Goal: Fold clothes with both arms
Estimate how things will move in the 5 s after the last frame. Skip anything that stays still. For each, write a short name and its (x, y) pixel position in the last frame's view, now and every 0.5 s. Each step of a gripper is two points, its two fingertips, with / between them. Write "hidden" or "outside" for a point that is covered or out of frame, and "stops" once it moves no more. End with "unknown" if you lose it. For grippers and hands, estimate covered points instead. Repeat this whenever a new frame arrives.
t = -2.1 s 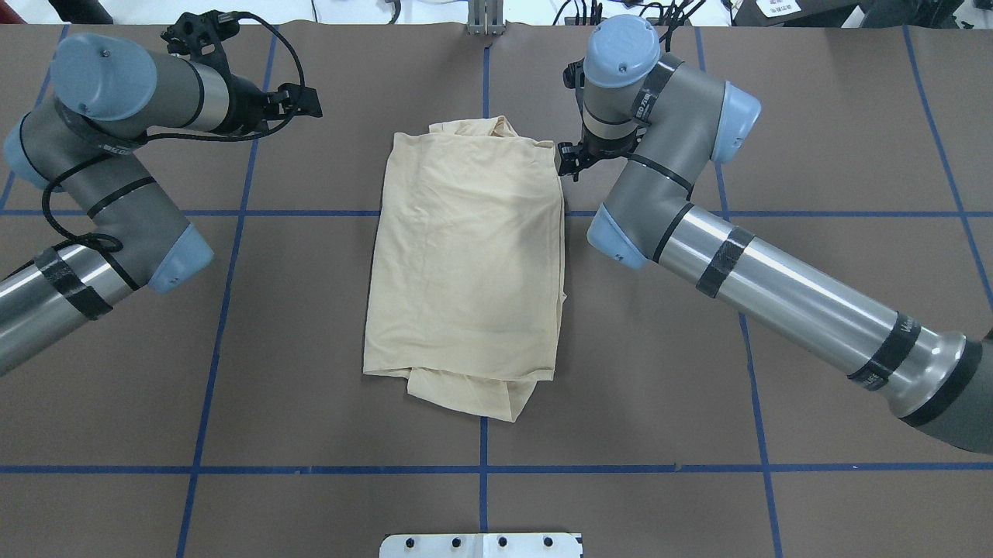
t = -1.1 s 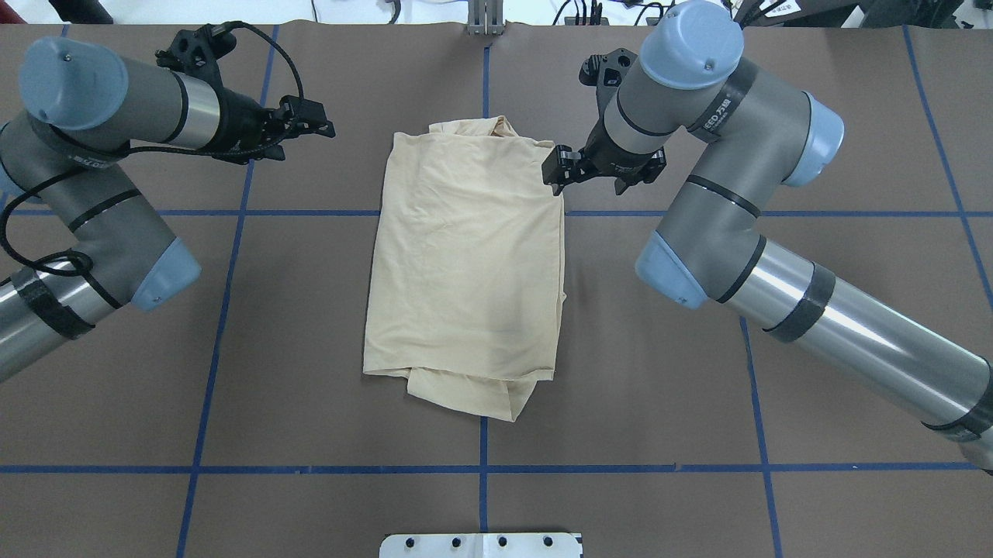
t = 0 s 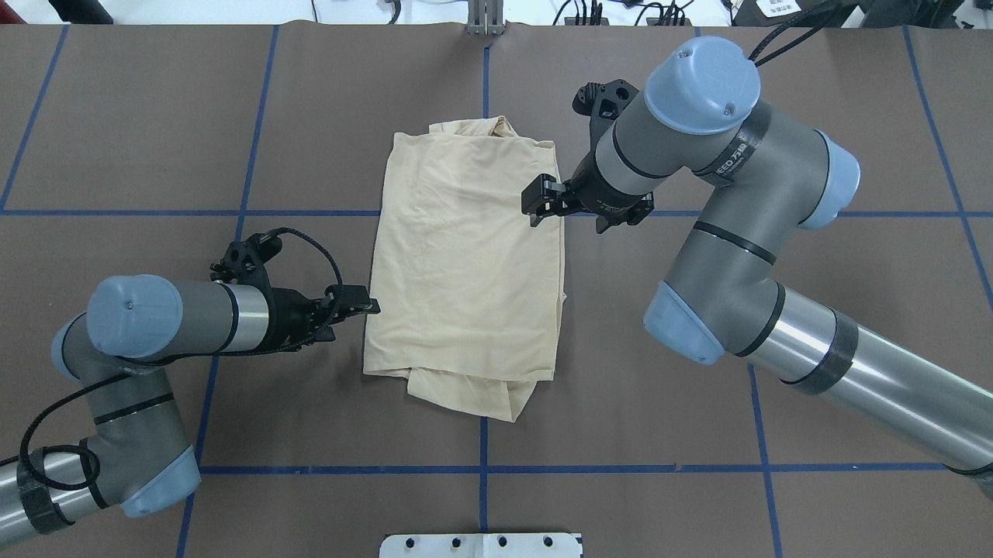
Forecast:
robot's left gripper: (335, 329)/(376, 305) (359, 354)/(402, 329) (360, 359)/(403, 334) (361, 363)/(404, 340) (366, 367)/(404, 346) (383, 360)/(394, 354) (392, 361)/(393, 361) stops
robot's right gripper: (534, 221)/(594, 227) (536, 222)/(596, 228) (537, 223)/(597, 229) (538, 224)/(598, 229) (538, 224)/(598, 229) (538, 224)/(598, 230) (534, 244)/(594, 253) (504, 289)/(560, 313) (484, 338)/(535, 371) (478, 382)/(529, 417) (488, 376)/(537, 411)

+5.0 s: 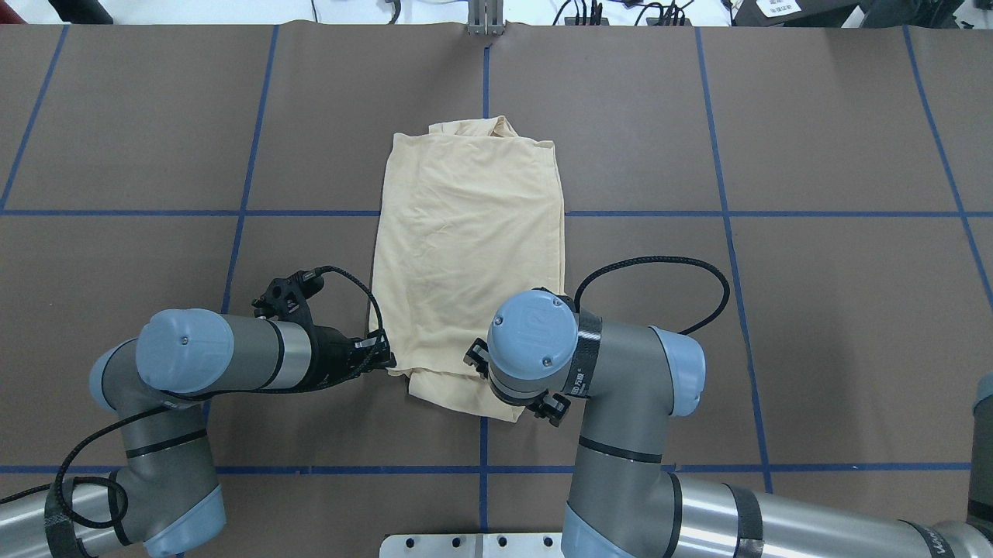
cream shirt: (467, 265) (467, 265) (467, 265) (467, 265) (467, 265) (467, 265) (467, 265) (467, 265) (473, 274) (475, 306) (465, 337)
robot's left gripper: (392, 360)/(393, 359) (392, 361)/(393, 360) (392, 361)/(393, 360) (392, 360)/(393, 359) (392, 360)/(393, 360) (392, 360)/(393, 360) (391, 359)/(393, 358) (391, 359)/(392, 358) (395, 360)/(397, 360) (410, 423)/(411, 422) (403, 491)/(404, 490)
robot's right gripper: (488, 376)/(537, 411) (491, 367)/(539, 402) (490, 372)/(537, 406) (488, 381)/(535, 414) (494, 386)/(527, 410) (497, 385)/(522, 403) (503, 384)/(510, 389) (507, 386)/(508, 387) (519, 395)/(520, 396) (521, 422)/(522, 423) (531, 460)/(532, 461)

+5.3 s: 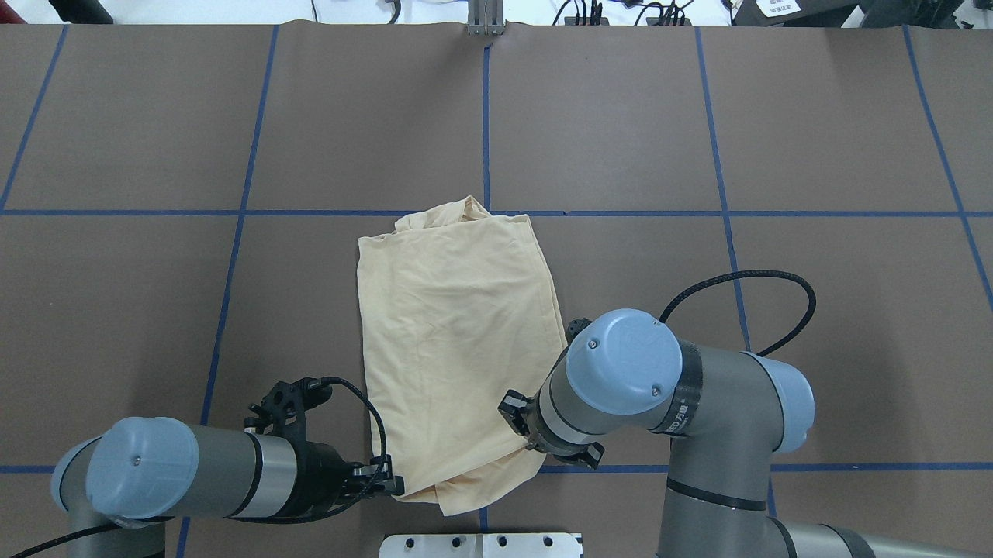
cream shirt: (459, 353) (461, 318) (460, 298) (458, 289) (453, 283) (450, 276) stops
robot's left gripper: (400, 483)/(401, 482) (386, 395)/(388, 394) (386, 294)/(387, 294) (385, 278)/(386, 278) (366, 248)/(368, 248) (373, 230)/(374, 230) (366, 226)/(380, 220) (317, 194)/(362, 172) (251, 151)/(297, 132) (222, 140)/(268, 123) (217, 142)/(264, 124)
robot's right gripper: (532, 445)/(534, 446) (538, 358)/(539, 359) (510, 292)/(511, 293) (505, 234)/(506, 235) (505, 210)/(506, 211) (496, 200)/(498, 201) (496, 197)/(500, 199) (473, 158)/(515, 186) (428, 203)/(482, 227) (424, 261)/(480, 266) (433, 249)/(487, 248)

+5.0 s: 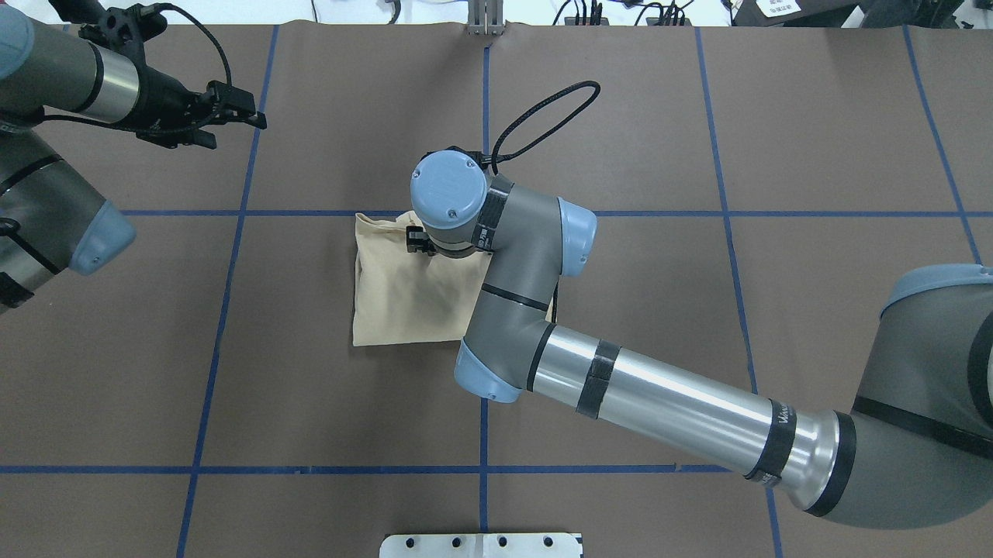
robot's left gripper: (218, 142)/(264, 124) (214, 144)/(260, 127) (209, 139)/(256, 121) (145, 105)/(194, 94) (70, 87)/(121, 72) (14, 76)/(66, 65) outside/(23, 77) outside outside outside outside
robot's right gripper: (433, 250)/(487, 248) (429, 207)/(483, 206) (440, 168)/(494, 168) (504, 106)/(560, 106) (630, 96)/(688, 90) (740, 86)/(800, 78) (803, 72)/(866, 65) (898, 73)/(959, 63) outside outside outside

